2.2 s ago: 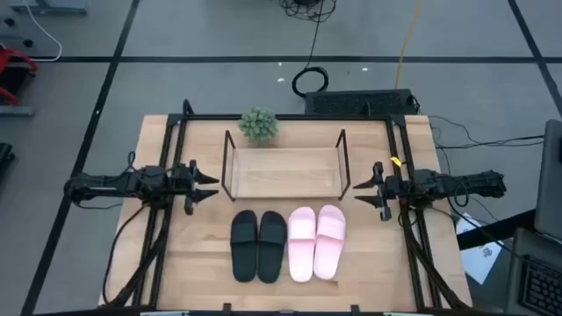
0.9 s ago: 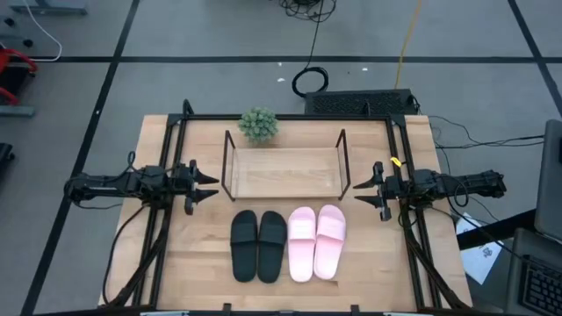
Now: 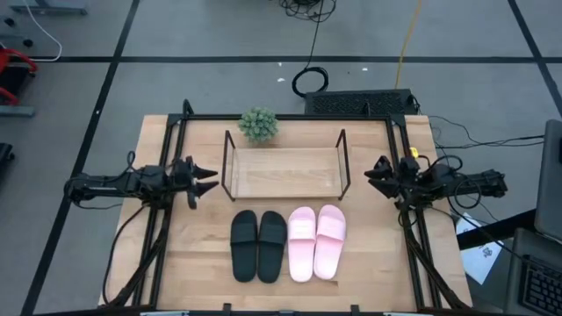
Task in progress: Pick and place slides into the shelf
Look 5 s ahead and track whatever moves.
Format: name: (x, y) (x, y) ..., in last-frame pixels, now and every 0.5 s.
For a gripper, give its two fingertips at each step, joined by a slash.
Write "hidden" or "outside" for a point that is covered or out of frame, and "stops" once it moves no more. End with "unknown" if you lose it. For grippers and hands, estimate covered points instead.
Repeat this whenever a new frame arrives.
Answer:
robot's left gripper: (219, 174)/(220, 183) (219, 187)/(215, 191) (189, 174)/(180, 180) (200, 193)/(193, 202) (209, 248)/(205, 260) (203, 273)/(202, 286) (194, 286)/(194, 298) (198, 286)/(200, 298) stops
robot's right gripper: (367, 179)/(364, 173) (372, 178)/(368, 172) (384, 191)/(377, 182) (367, 244)/(360, 231) (352, 282)/(350, 268) (339, 294)/(338, 287) (330, 305)/(329, 299) (326, 305)/(325, 300) (327, 306)/(326, 299) (327, 313)/(325, 298) (324, 306)/(323, 292)

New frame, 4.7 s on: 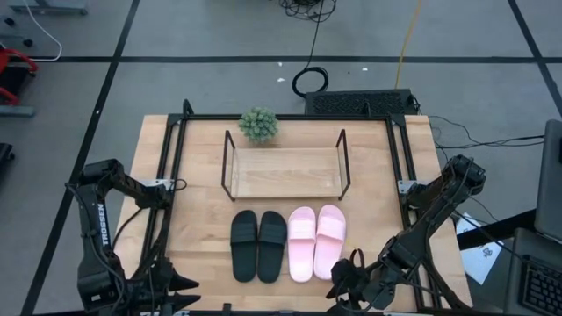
robot's left gripper: (199, 286)/(201, 299) (199, 287)/(201, 299) (202, 284)/(205, 296) (208, 279)/(210, 291) stops
robot's right gripper: (328, 313)/(328, 300) (321, 276)/(322, 260) (339, 260)/(341, 246) (330, 247)/(332, 234) (330, 242)/(333, 230) (334, 236)/(338, 225) (331, 232)/(336, 221) (330, 238)/(335, 227) (329, 237)/(334, 226) (330, 237)/(334, 226) (332, 230)/(333, 229)

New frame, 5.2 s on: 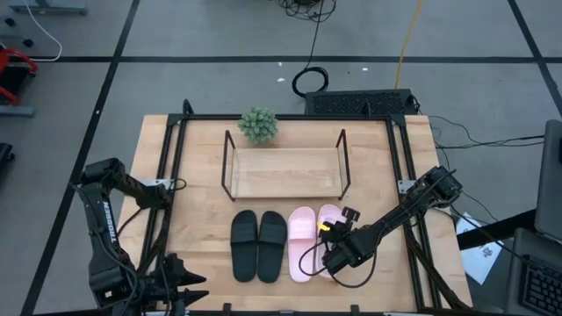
pink slide: (329, 241) (333, 257) (330, 228) (325, 192) (324, 180) (324, 173) stops
robot's left gripper: (207, 281)/(209, 293) (208, 280)/(211, 292) (212, 275)/(216, 288) (211, 269)/(215, 281) (210, 265)/(214, 277) stops
robot's right gripper: (333, 230)/(333, 229) (335, 239)/(335, 239) (324, 207)/(324, 207) (322, 166)/(322, 166) (324, 160)/(324, 160) (326, 154)/(326, 154) (328, 156)/(328, 156) (329, 158)/(329, 158) (327, 154)/(328, 153) (326, 157)/(327, 157) (325, 163)/(326, 157)

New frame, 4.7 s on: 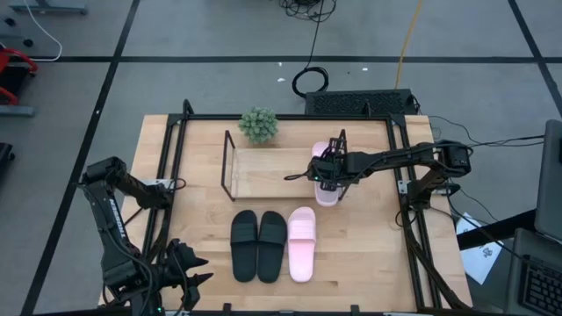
robot's left gripper: (209, 263)/(214, 275) (209, 263)/(214, 275) (209, 263)/(213, 275) (209, 263)/(213, 275) (209, 263)/(213, 275) (209, 262)/(213, 274) (209, 262)/(214, 274) (209, 262)/(214, 273) (211, 260)/(216, 272) (222, 258)/(227, 270) (256, 253)/(259, 267)
robot's right gripper: (325, 161)/(326, 158) (327, 164)/(329, 157) (327, 170)/(329, 162) (329, 174)/(331, 166) (328, 177)/(331, 169) (327, 179)/(329, 170) (327, 179)/(329, 171) (326, 179)/(329, 171) (316, 220)/(316, 211) (319, 254)/(317, 247) (316, 263)/(313, 254)

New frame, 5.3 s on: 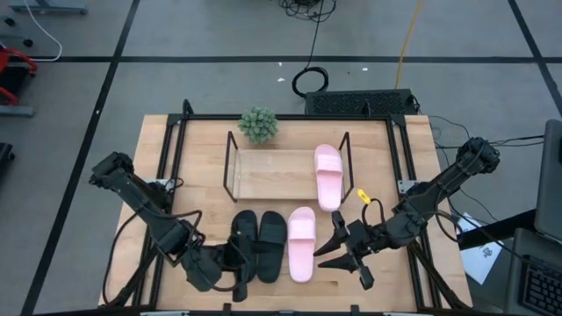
pink slide: (301, 244) (301, 244) (301, 244) (301, 244) (301, 244) (301, 244) (302, 244) (303, 244) (308, 238) (309, 242) (303, 207)
robot's left gripper: (273, 253)/(274, 269) (290, 256)/(290, 274) (300, 260)/(299, 275) (304, 251)/(304, 264) (302, 240)/(303, 252) (301, 233)/(303, 244) (306, 232)/(307, 243) (301, 223)/(303, 233) (310, 225)/(310, 225) (307, 231)/(307, 231) (299, 184)/(299, 184)
robot's right gripper: (318, 265)/(314, 256) (340, 247)/(335, 236) (375, 217)/(369, 206) (363, 222)/(359, 211) stops

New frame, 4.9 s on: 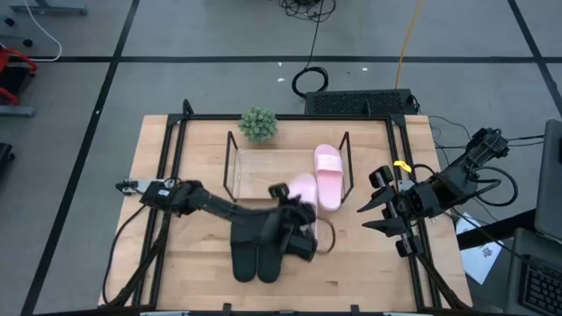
pink slide: (304, 211) (302, 190) (304, 182) (305, 180) stops
robot's left gripper: (300, 195)/(300, 195) (300, 174)/(300, 174) (303, 167)/(303, 167) (304, 165)/(304, 165) (305, 163)/(305, 163) (305, 162)/(305, 162) (306, 162)/(306, 164) (303, 161)/(304, 166) (302, 160)/(304, 166) (303, 162)/(305, 171) (300, 170)/(303, 182)

